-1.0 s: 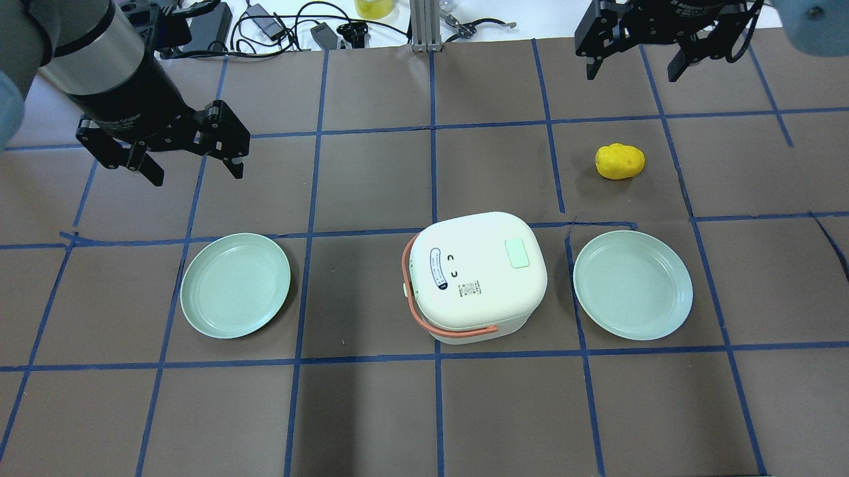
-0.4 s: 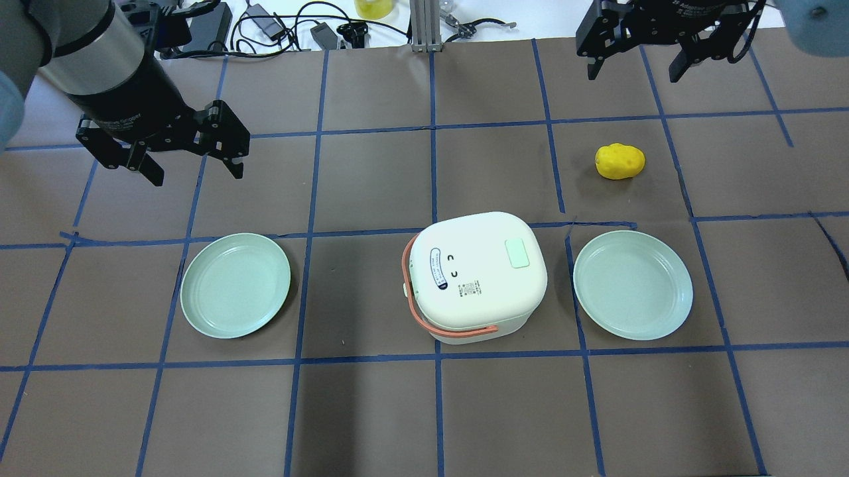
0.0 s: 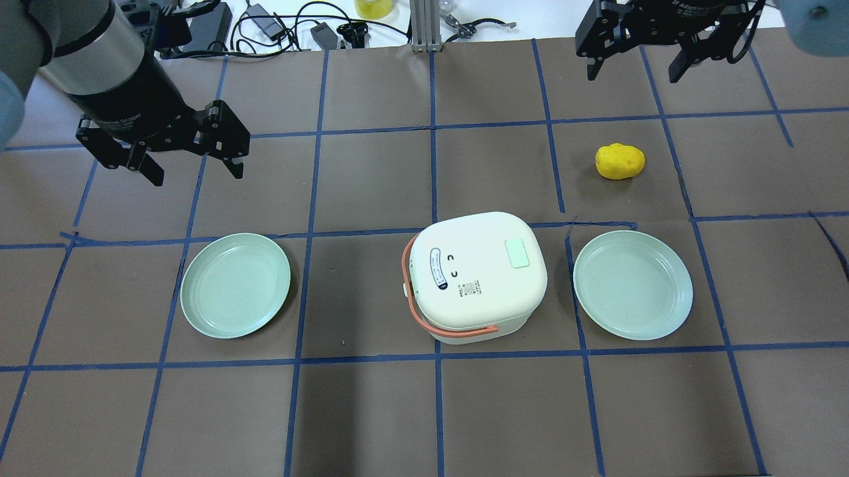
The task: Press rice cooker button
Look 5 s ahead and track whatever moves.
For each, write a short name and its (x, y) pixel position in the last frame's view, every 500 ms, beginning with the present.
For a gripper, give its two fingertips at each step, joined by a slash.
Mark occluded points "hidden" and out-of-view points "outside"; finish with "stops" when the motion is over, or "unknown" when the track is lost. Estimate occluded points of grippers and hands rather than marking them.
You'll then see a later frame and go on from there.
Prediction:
robot's right gripper: (594, 72)/(669, 75) (594, 91)/(660, 93) (603, 132)/(614, 132) (540, 224)/(540, 224) (524, 263)/(524, 263) (521, 263)/(521, 263) (520, 264)/(520, 264) (511, 228)/(528, 228) (538, 137)/(602, 142) (601, 98)/(672, 95) (611, 72)/(683, 73)

